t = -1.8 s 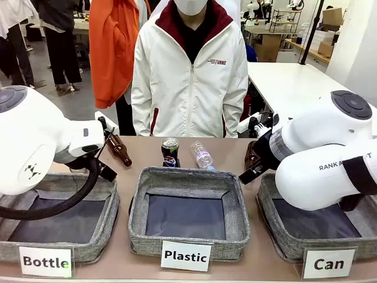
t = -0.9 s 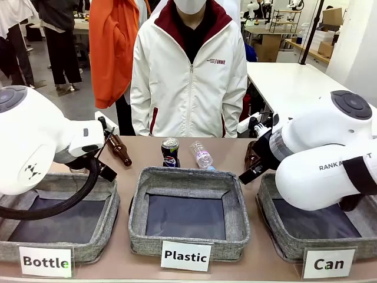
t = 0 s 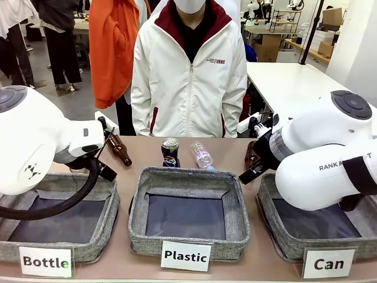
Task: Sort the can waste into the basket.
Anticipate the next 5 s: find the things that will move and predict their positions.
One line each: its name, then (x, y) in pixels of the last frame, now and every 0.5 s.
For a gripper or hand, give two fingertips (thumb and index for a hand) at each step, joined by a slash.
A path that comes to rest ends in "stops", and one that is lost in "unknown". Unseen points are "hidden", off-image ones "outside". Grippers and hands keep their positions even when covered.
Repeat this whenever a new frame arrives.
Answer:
small plastic bottle with blue cap: (202, 156) (202, 156) (202, 156) (202, 156) (202, 156) (204, 148) (189, 154) (163, 189) (164, 209) (170, 205) (171, 204)
hand on the left: outside outside (151, 137)/(147, 141) (169, 126)/(167, 130) (195, 133)/(190, 138) (211, 139)/(203, 144) (198, 140)/(192, 147) (174, 170)/(170, 181) (162, 163)/(160, 175) (152, 125)/(148, 133) outside
robot's left gripper: (113, 179)/(93, 165) (110, 166)/(87, 161) outside outside outside outside outside (11, 103)/outside outside outside outside
robot's right gripper: (260, 165)/(241, 179) (265, 151)/(243, 159) (358, 126)/(356, 103) outside outside outside stops

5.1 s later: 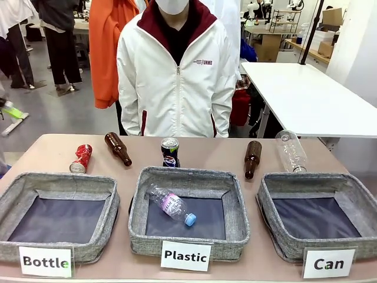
crushed red can: (81, 159) (81, 159) (81, 159) (81, 159) (81, 159) (79, 158) (74, 152) (35, 133) hidden hidden hidden
brown glass bottle: (118, 148) (118, 148) (118, 148) (118, 148) (118, 148) (118, 148) (118, 148) (118, 148) (117, 147) (99, 145) (85, 184)
hand on the left: outside outside outside outside outside (159, 134)/(156, 139) (153, 126)/(148, 131) (131, 137)/(121, 141) (124, 142)/(111, 147) (106, 140)/(90, 145) (95, 175)/(73, 185)
robot's left gripper: (18, 117)/outside (64, 144)/(38, 150) (88, 148)/(66, 150) (93, 159)/(71, 159) (87, 164)/(82, 163) (85, 163)/(84, 163) (85, 161)/(78, 160) (57, 140)/(50, 141) outside outside outside

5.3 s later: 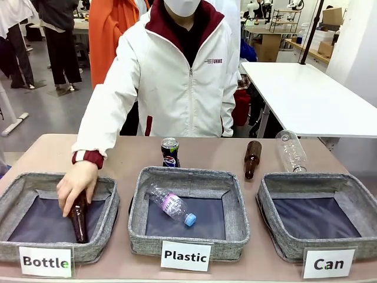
crushed red can: hidden hidden hidden hidden (253, 127) (292, 136) (324, 145) (325, 181) (323, 191) (328, 216) (333, 230)
hand on the left: (90, 202)/(65, 215) (122, 156)/(109, 165) (148, 120)/(144, 124) outside outside outside outside outside outside outside outside
robot's left gripper: outside outside outside (142, 116)/(141, 108) (274, 151)/(274, 142) (299, 151)/(298, 142) (332, 159)/(327, 152) (328, 199)/(323, 191) (335, 205)/(320, 181) (339, 204)/(323, 180) (349, 191)/(329, 165)

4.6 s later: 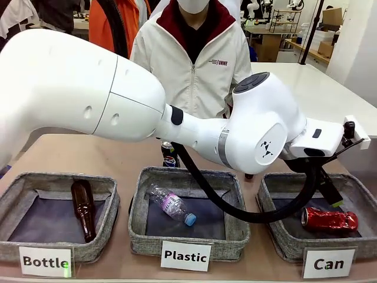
crushed red can: (329, 220) (333, 233) stops
small plastic bottle with blue cap: (171, 204) (171, 204) (171, 204) (171, 204) (174, 201) (181, 196) (185, 194) stops
large clear plastic bottle: hidden hidden hidden (180, 152) (183, 190) (187, 217) stops
hand on the left: outside outside outside (164, 137)/(155, 148) (167, 169)/(163, 181) (163, 157)/(158, 169) (155, 134)/(150, 141) outside outside outside outside
hand on the right: outside outside (197, 111)/(192, 123) outside outside outside (182, 108)/(178, 117) (179, 108)/(176, 117) (175, 108)/(172, 118) (184, 115)/(183, 124) (211, 131)/(219, 138)
robot's left gripper: (340, 204)/(322, 178) (356, 182)/(335, 157) (330, 127)/(308, 106) (362, 155)/(339, 128) (368, 168)/(349, 139) (373, 169)/(353, 141) (347, 151)/(328, 125) (251, 115)/(234, 100) (126, 92)/(105, 91) outside outside
robot's right gripper: outside outside outside outside outside outside outside (369, 169)/(373, 140) (295, 171)/(297, 142) (277, 147)/(283, 116) (291, 141)/(296, 110)

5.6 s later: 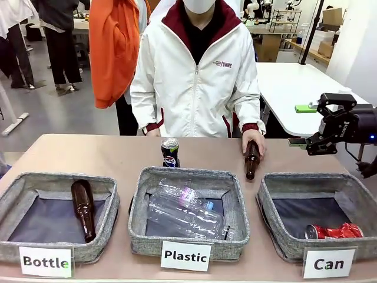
brown glass bottle: (252, 159) (219, 134) (187, 109) (127, 122) (81, 154) (64, 199) (58, 217) stops
hand on the left: (160, 136)/(156, 140) (171, 118)/(169, 129) (182, 100)/(182, 117) (135, 115)/(122, 129) (90, 144)/(69, 153) (67, 180)/(53, 187) (77, 146)/(62, 151) outside outside outside outside
hand on the right: (244, 152)/(261, 155) (218, 127)/(228, 133) (193, 103)/(195, 111) (184, 99)/(181, 108) (180, 100)/(174, 110) (177, 101)/(173, 112) (173, 101)/(167, 114) (166, 103)/(161, 111) (164, 101)/(160, 109) (166, 102)/(162, 110) (175, 102)/(170, 111)
robot's left gripper: outside outside outside outside outside outside outside outside outside/(4, 168) outside outside
robot's right gripper: (288, 142)/(295, 110) (288, 142)/(295, 110) (293, 135)/(300, 105) (259, 129)/(251, 120) (240, 135)/(231, 133) (234, 133)/(227, 136) (198, 139)/(196, 150) (184, 155)/(185, 166) (178, 155)/(178, 166) (170, 152)/(170, 162) (164, 157)/(164, 158)

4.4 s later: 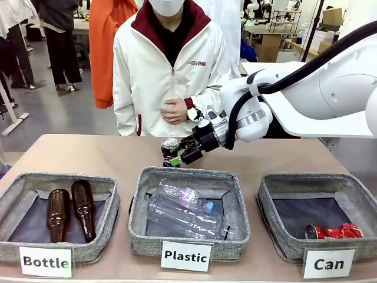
black Pepsi can: (170, 154) (170, 154) (171, 154) (178, 144) (218, 135) (299, 147) (318, 148) (316, 153) (313, 171) (310, 192) (307, 209)
hand on the right: (164, 102)/(160, 110) (173, 102)/(169, 110) (180, 101)/(176, 111) (184, 101)/(181, 110) (186, 101)/(184, 111) outside outside outside outside outside outside
robot's right gripper: (172, 153)/(172, 163) (167, 153)/(166, 160) (165, 156)/(165, 160) (165, 155)/(165, 158) (196, 122)/(196, 125) (288, 159)/(289, 162) (304, 158)/(301, 161) (308, 156)/(299, 165) (310, 158)/(301, 166) (314, 156)/(303, 167) (296, 146)/(294, 143)

